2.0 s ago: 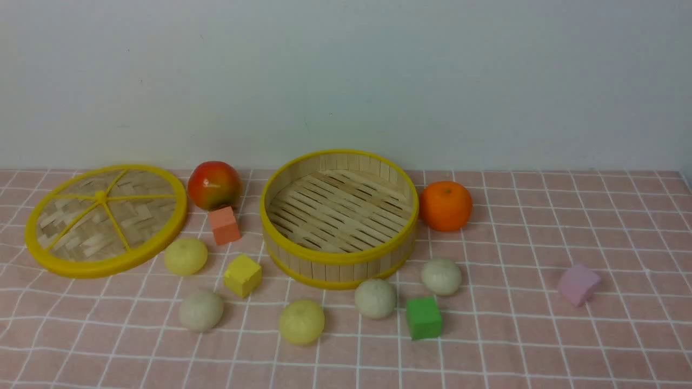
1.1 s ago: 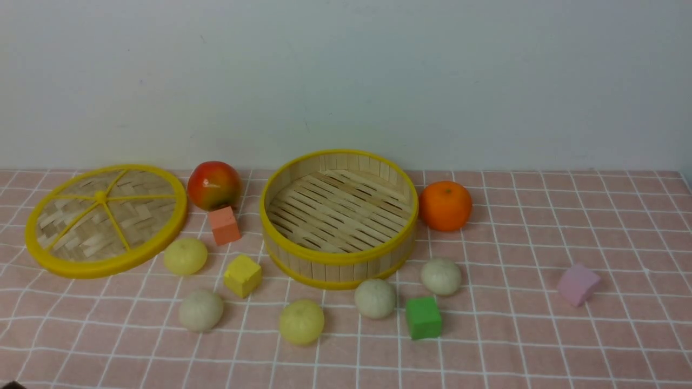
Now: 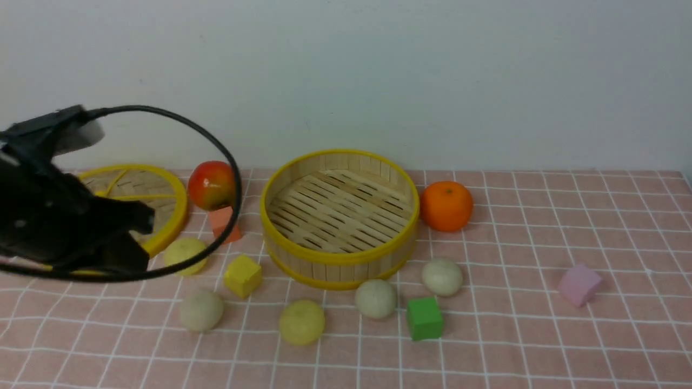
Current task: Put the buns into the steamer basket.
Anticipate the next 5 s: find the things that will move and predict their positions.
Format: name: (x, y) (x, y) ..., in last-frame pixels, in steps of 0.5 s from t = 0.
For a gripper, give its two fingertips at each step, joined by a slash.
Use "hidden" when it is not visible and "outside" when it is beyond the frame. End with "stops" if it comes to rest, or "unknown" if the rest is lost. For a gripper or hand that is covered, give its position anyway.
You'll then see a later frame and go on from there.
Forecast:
yellow bun: (186, 256) (186, 256) (184, 257) (183, 258) (183, 218) (306, 204) stops
robot's left gripper: (142, 265)/(142, 265) (178, 239)/(179, 239) (175, 240)/(201, 239) (175, 250)/(193, 251) (188, 209)/(189, 209) (304, 193)/(304, 193) (295, 197)/(314, 204) (215, 210)/(236, 215) (182, 291)/(208, 294) (184, 290)/(212, 294) (193, 301)/(210, 304)

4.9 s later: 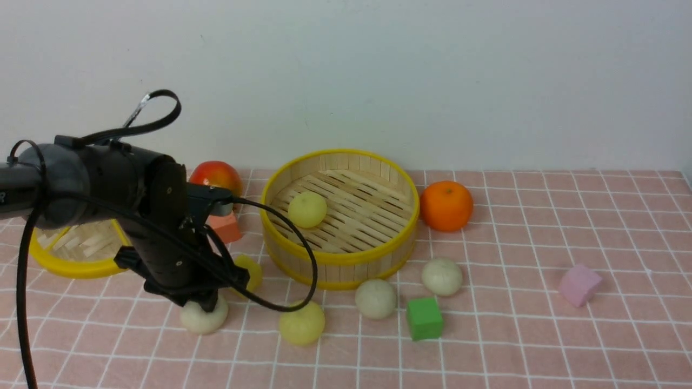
white bun: (203, 312) (227, 257) (321, 235) (323, 234) (322, 233) (321, 233) (321, 233) (321, 233) hidden (321, 233) (321, 233)
yellow bun: (302, 322) (302, 322) (302, 322) (302, 322) (302, 322) (302, 322) (301, 324) (301, 325) (327, 249) (362, 229) (362, 237)
robot's left gripper: (190, 300)/(214, 304) (232, 224)/(233, 224) (326, 222)/(327, 222) (322, 223)/(333, 225) (296, 175)/(321, 179) (290, 321)/(296, 322) (293, 306)/(318, 312) (297, 314)/(310, 318) (323, 247)/(323, 247) (364, 218)/(364, 218) (360, 232)/(371, 236)

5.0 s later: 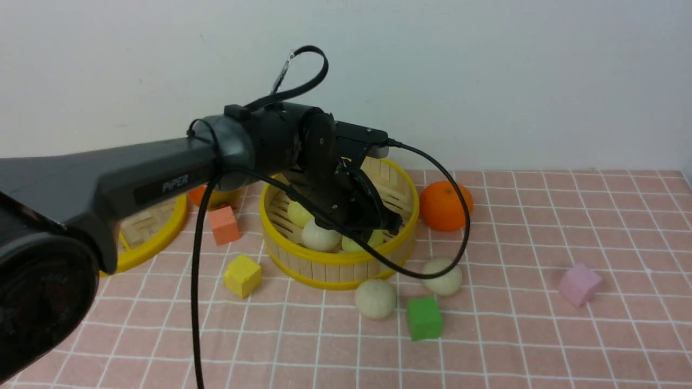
robot's left gripper: (360, 232)/(371, 236) (317, 110)/(336, 112) (118, 232)/(118, 232) (80, 304)/(80, 304) (94, 345)/(94, 345) stops
robot's right gripper: outside outside outside outside (680, 380)/(687, 383) (577, 306)/(578, 306) (389, 301)/(407, 293) (360, 300)/(383, 291) (365, 294)/(389, 288) (358, 287)/(382, 282) (358, 289)/(378, 285)

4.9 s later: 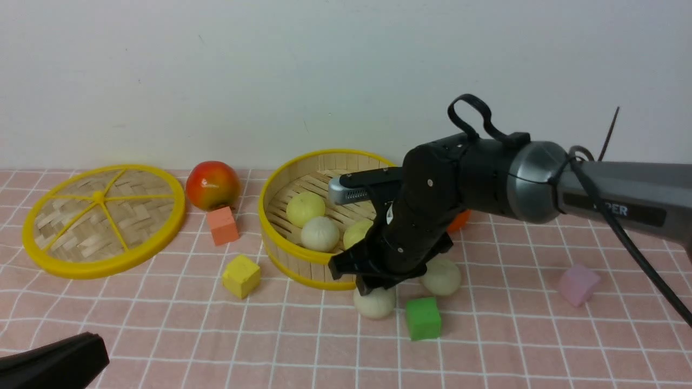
white bun: (374, 299) (376, 303) (378, 185) (376, 192) (373, 195) stops
white bun: (441, 277) (441, 277) (441, 277) (441, 277) (441, 277) (441, 277) (442, 275) (445, 271) (448, 267) (396, 198) (341, 177)
robot's right gripper: (357, 289)/(379, 284) (370, 295)/(373, 294) (380, 175)/(382, 174) (376, 183)/(379, 183) (373, 191)/(389, 189) (453, 204)/(478, 197) (427, 253)/(450, 250) (425, 263)/(449, 260) (434, 264)/(449, 262) (403, 187)/(406, 187) (335, 169)/(337, 169)

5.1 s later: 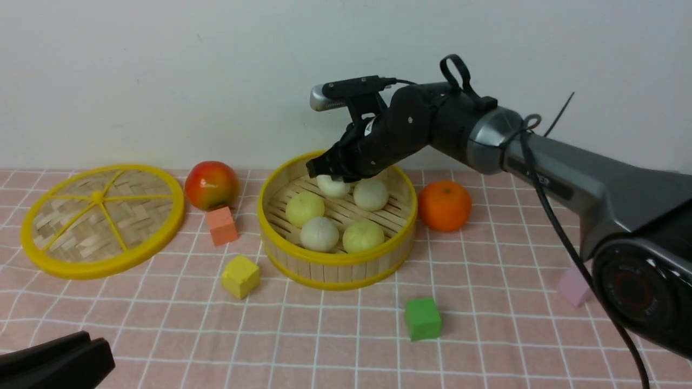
white bun: (334, 180) (332, 180) (338, 191) stops
robot's left gripper: (88, 346)/(104, 353) (87, 345)/(105, 353) (87, 345)/(106, 354) (86, 345)/(107, 354) (85, 345)/(107, 354) (85, 344)/(108, 354) (85, 344)/(108, 354) (85, 344)/(108, 354) (85, 344)/(108, 354) (85, 344)/(108, 354) (74, 324)/(98, 336)
robot's right gripper: (333, 171)/(335, 170) (329, 170)/(332, 169) (337, 183)/(340, 182) (332, 194)/(347, 190) (360, 137)/(391, 128) (503, 113)/(503, 113) (567, 111)/(567, 110) outside outside stops

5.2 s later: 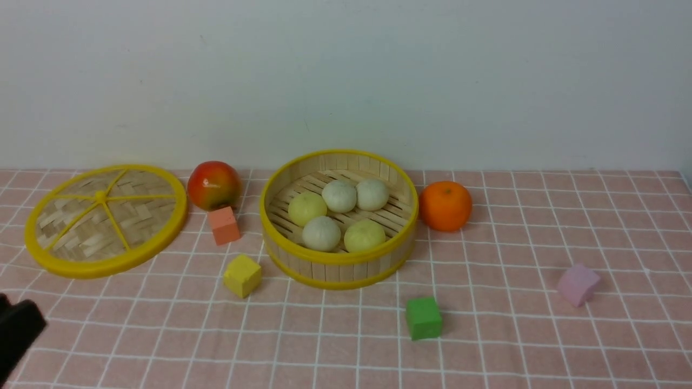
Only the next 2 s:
robot's left gripper: (15, 308)/(41, 316) outside outside stops

